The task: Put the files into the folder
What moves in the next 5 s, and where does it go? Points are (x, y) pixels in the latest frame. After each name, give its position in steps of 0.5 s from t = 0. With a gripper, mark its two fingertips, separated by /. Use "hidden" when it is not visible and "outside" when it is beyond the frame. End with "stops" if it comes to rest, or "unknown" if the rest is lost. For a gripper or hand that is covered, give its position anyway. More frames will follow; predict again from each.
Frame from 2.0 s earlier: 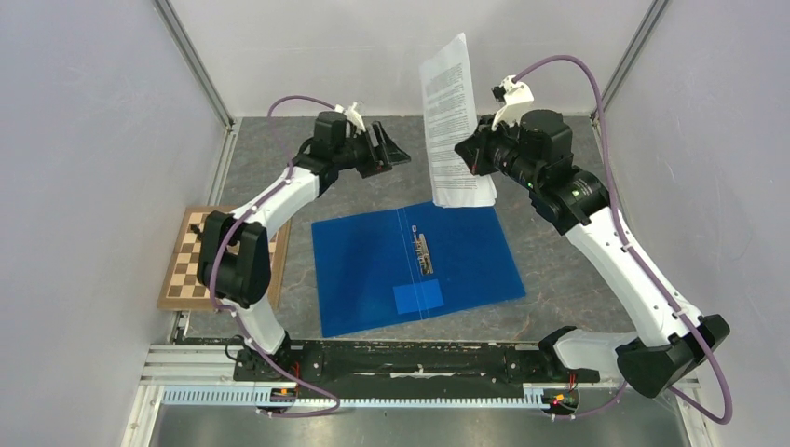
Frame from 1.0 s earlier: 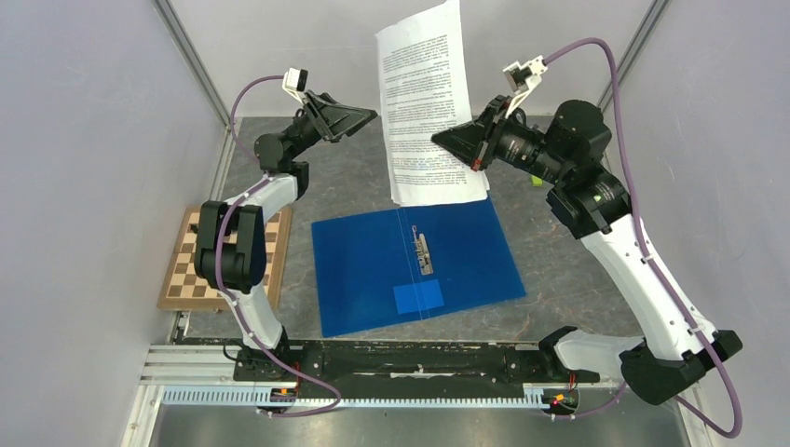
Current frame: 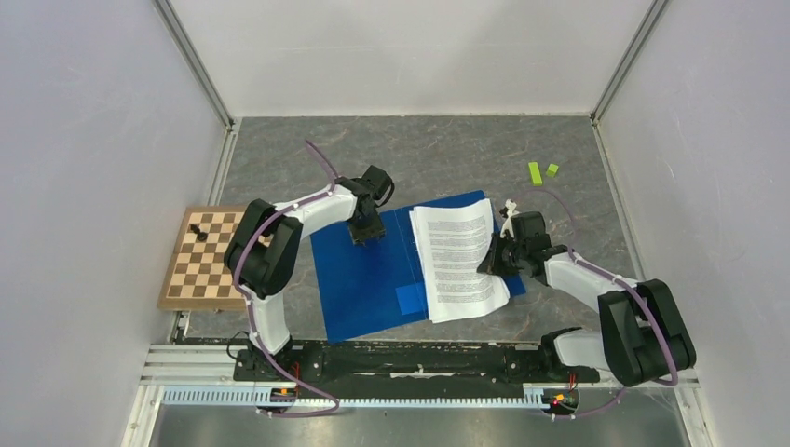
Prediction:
robot's left gripper: (364, 242)/(375, 238) (353, 240)/(364, 237) (354, 236)/(365, 234) (360, 227)/(371, 226) (361, 227)/(371, 226) stops
robot's right gripper: (478, 269)/(479, 269) (484, 261)/(485, 261) (478, 260)/(479, 260) (480, 260)/(480, 260) (474, 260)/(487, 258) (471, 264)/(501, 260) (481, 257)/(514, 258) (479, 232)/(510, 238) (474, 220)/(505, 226) (467, 221)/(499, 223) (475, 218)/(507, 222)

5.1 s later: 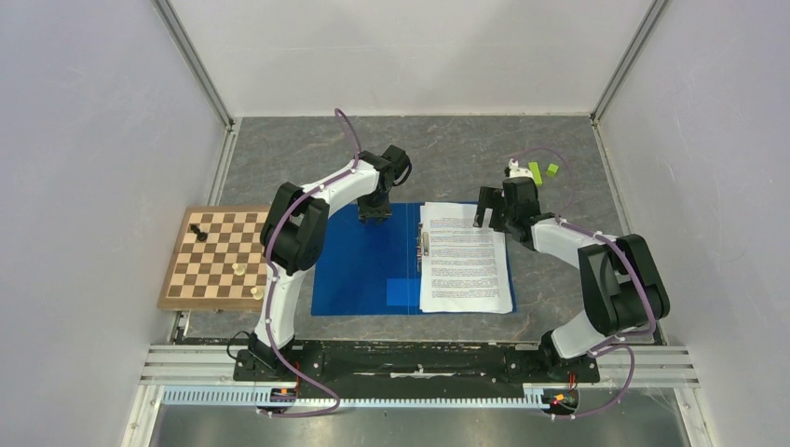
robot's right gripper: (476, 217)/(508, 221) (472, 213)/(502, 218) (470, 214)/(501, 218) (468, 216)/(501, 216) (473, 216)/(506, 218) (474, 244)/(505, 248) stops

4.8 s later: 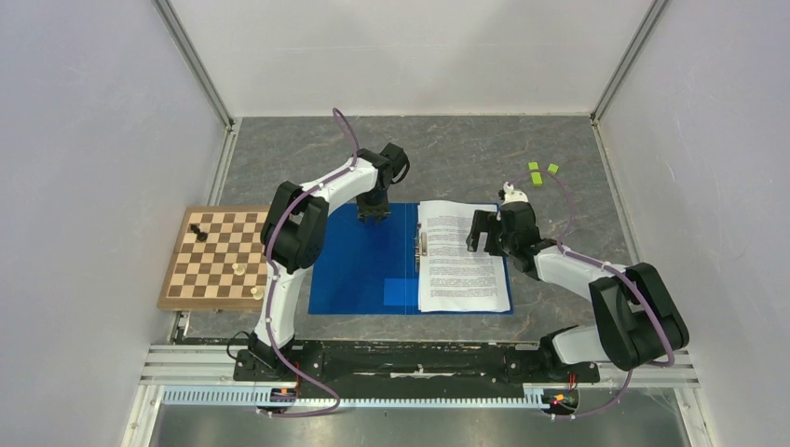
robot's left gripper: (365, 222)/(375, 221) (366, 222)/(378, 221) (347, 249)/(361, 246) (348, 286)/(348, 286) stops
robot's right gripper: (467, 240)/(499, 242) (472, 243)/(504, 246) (450, 238)/(483, 234) (427, 247)/(450, 241) (424, 244)/(439, 240) (426, 245)/(433, 243) (427, 245)/(430, 244) (428, 249)/(430, 248) (430, 256)/(432, 256) (431, 248)/(438, 246) (409, 234)/(419, 230)

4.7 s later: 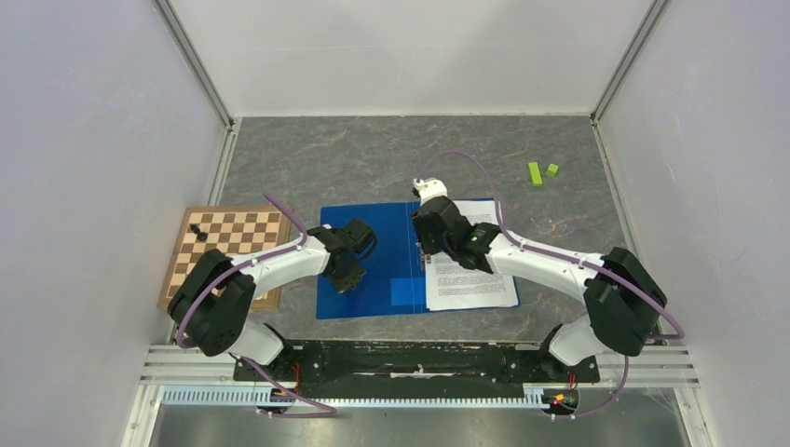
robot's right gripper: (418, 238)/(429, 234) (412, 241)/(418, 237) (417, 245)/(420, 243) (424, 249)/(425, 249) (432, 244)/(433, 244) (428, 241)/(429, 241) (429, 241)/(431, 240) stops

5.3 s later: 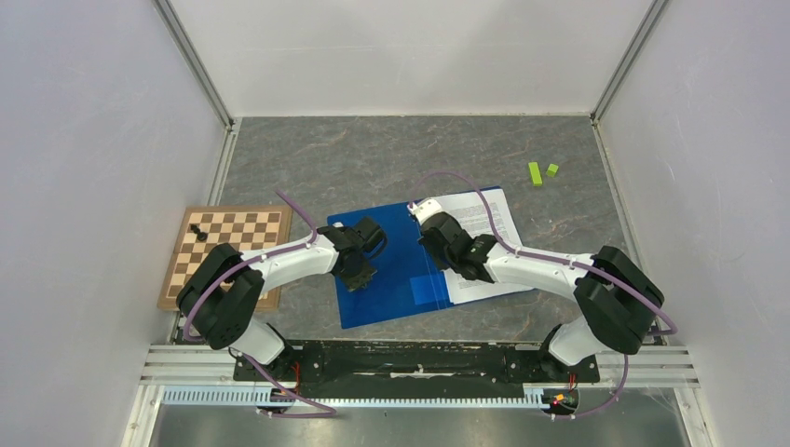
robot's left gripper: (364, 285)/(364, 285) (365, 285)/(365, 285) (367, 285)/(367, 285) (368, 286)/(368, 286) (370, 285)/(370, 285) (370, 285)/(370, 285) (371, 284)/(371, 284) (361, 271)/(377, 264) (342, 260)/(361, 251) (328, 278)/(352, 266) (330, 273)/(353, 259)

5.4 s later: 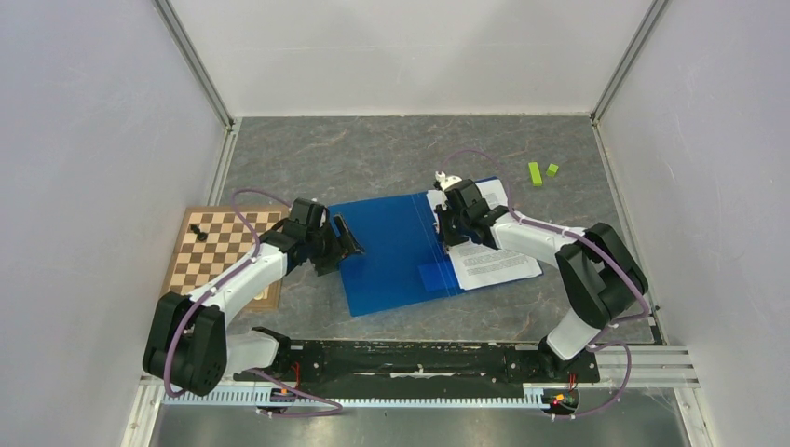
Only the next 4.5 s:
stack of printed papers: (483, 233) (477, 238) (459, 244) (446, 245) (447, 245) (447, 245) (447, 245) (445, 245) (441, 246) (437, 247)
robot's left gripper: (341, 264)/(363, 250) (352, 238)/(371, 224) (363, 209)/(380, 195) (378, 201)/(395, 188) (402, 188)/(419, 177) (455, 201)/(473, 194) (442, 241)/(464, 234) (422, 244)/(447, 241) (395, 246)/(422, 246) (374, 212)/(405, 213)
robot's right gripper: (440, 238)/(442, 237) (437, 245)/(439, 245) (413, 247)/(415, 247) (397, 245)/(403, 245) (434, 207)/(462, 210) (497, 200)/(534, 206) (492, 214)/(529, 218) (484, 225)/(520, 227) (480, 228)/(515, 230) (473, 206)/(508, 207)

